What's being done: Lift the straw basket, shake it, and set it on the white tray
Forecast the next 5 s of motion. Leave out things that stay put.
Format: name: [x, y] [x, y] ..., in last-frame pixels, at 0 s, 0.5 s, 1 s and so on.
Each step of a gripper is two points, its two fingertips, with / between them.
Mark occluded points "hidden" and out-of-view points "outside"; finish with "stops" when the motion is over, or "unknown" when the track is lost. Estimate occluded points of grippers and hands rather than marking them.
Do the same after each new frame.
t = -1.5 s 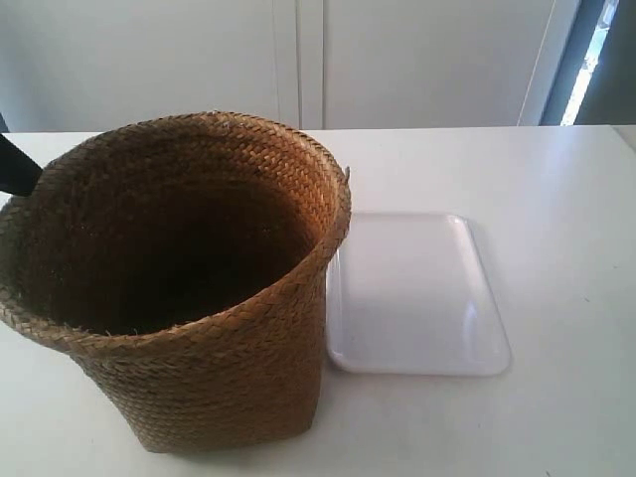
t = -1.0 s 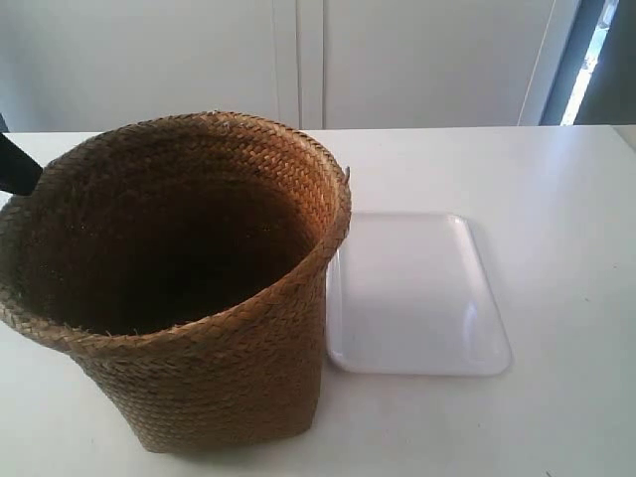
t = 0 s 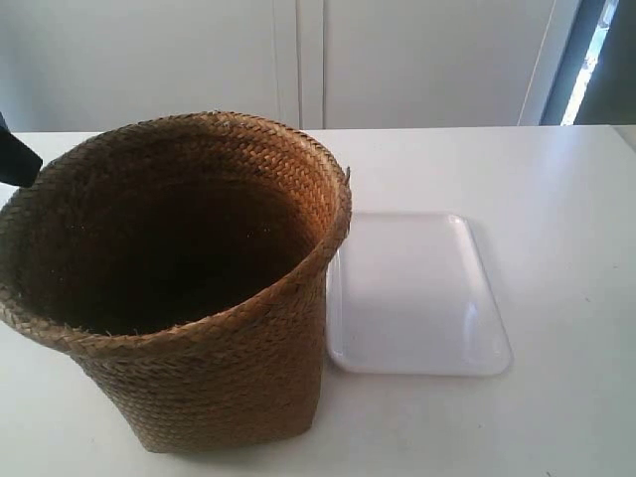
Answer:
woven straw basket: [183, 272] [183, 272] [183, 272] [183, 272] [183, 272] [183, 272] [185, 270] [187, 266] [191, 215] [202, 136] [232, 141]
red cylinders: hidden hidden hidden hidden hidden hidden hidden hidden hidden [238, 232] [267, 236]
robot's left gripper: outside outside outside outside/[10, 140] outside/[32, 137] outside/[55, 163] [23, 149]/[40, 142] [28, 147]/[46, 140] outside/[8, 51] [15, 26]/[33, 22] [55, 30]/[72, 27]
robot's right gripper: outside [433, 16]/[515, 47] [320, 101]/[414, 107] [309, 173]/[403, 168] [292, 229]/[379, 218] [293, 248]/[377, 235] [326, 243]/[338, 242] [322, 244]/[334, 243] [327, 153]/[339, 151] [328, 153]/[339, 151] [350, 149]/[361, 148]

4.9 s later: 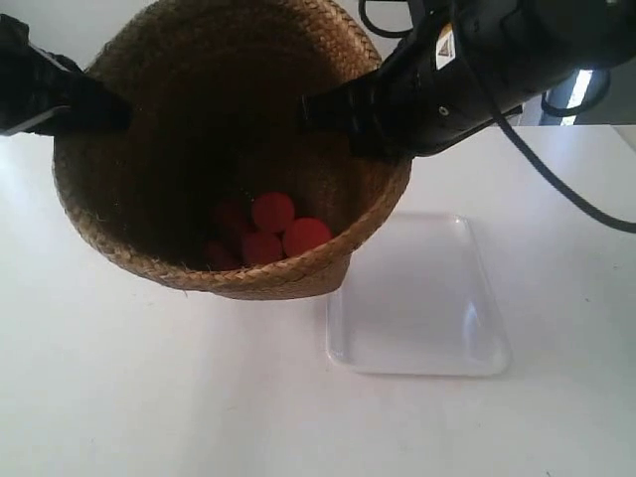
woven straw basket: [233, 141] [228, 141] [219, 135] [216, 119] [216, 97] [217, 75] [213, 156] [225, 141] [220, 150] [222, 144] [232, 46]
red cylinders: [269, 236] [259, 236] [277, 197] [284, 171] [282, 155] [281, 139] [260, 261] [282, 183] [267, 232] [269, 241] [297, 124]
robot's left gripper: [55, 29]/[72, 27] [44, 27]/[62, 25] outside [20, 18]/[39, 16] [33, 39]/[52, 37] outside [10, 19]/[29, 18] outside [9, 5]/[28, 3] [33, 64]/[52, 63] outside
robot's right gripper: [349, 149]/[361, 148] [347, 156]/[358, 155] [350, 83]/[362, 81] [351, 155]/[362, 153] [349, 189]/[360, 186] [352, 89]/[365, 87] [349, 179]/[360, 177] [359, 121]/[371, 120] [362, 159]/[373, 157] [353, 200]/[363, 198] [384, 80]/[397, 78]

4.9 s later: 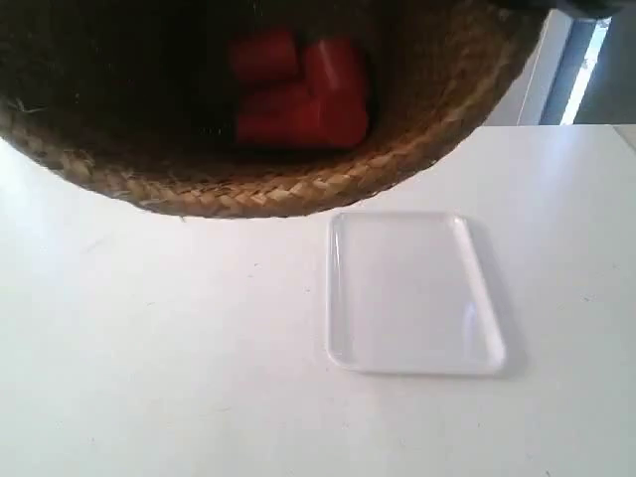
woven straw basket: [234, 20] [228, 152] [231, 197] [228, 203] [221, 199] [215, 198] [217, 194] [251, 146] [350, 95] [415, 151] [413, 171]
red cylinders: [300, 93] [284, 244] [268, 297] [258, 295] [249, 294] [237, 288] [245, 291] [278, 253] [364, 195] hidden hidden
robot's left gripper: outside outside/[15, 6] [37, 69]/[55, 66] outside [12, 47]/[30, 45] outside [8, 13]/[26, 10] [48, 26]/[64, 20] outside [272, 58]/[285, 49] [269, 65]/[283, 58]
robot's right gripper: outside [375, 157]/[386, 155] [368, 212]/[379, 210] [366, 106]/[378, 104] [357, 203]/[368, 201] [351, 113]/[363, 112] [343, 191]/[354, 188] [373, 189]/[384, 187] [463, 93]/[474, 91] [515, 131]/[526, 130] [515, 162]/[525, 160]

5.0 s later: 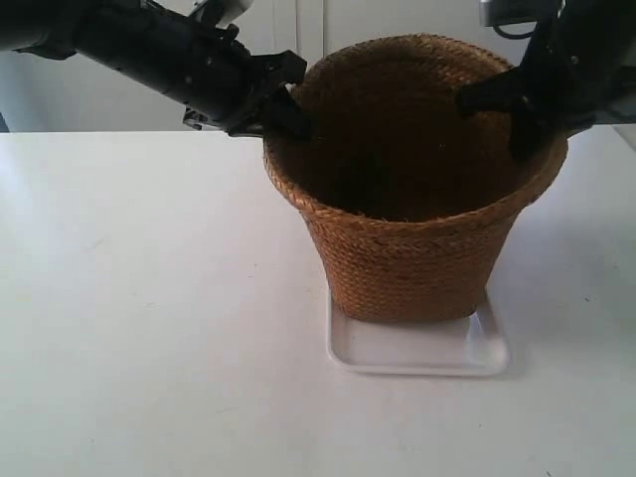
woven straw basket: [413, 171] [422, 170] [430, 169] [437, 171] [437, 171] [432, 170] stops
robot's left gripper: [269, 65]/[283, 58] [278, 63]/[292, 55] [287, 61]/[301, 53] [287, 58]/[301, 50] [287, 59]/[301, 51] [268, 76]/[318, 51] [217, 42]/[275, 8] outside outside outside outside
robot's right gripper: [515, 162]/[525, 160] [529, 160]/[540, 158] [531, 160]/[547, 157] [490, 153]/[568, 139] [513, 43]/[625, 24] outside outside outside outside stops

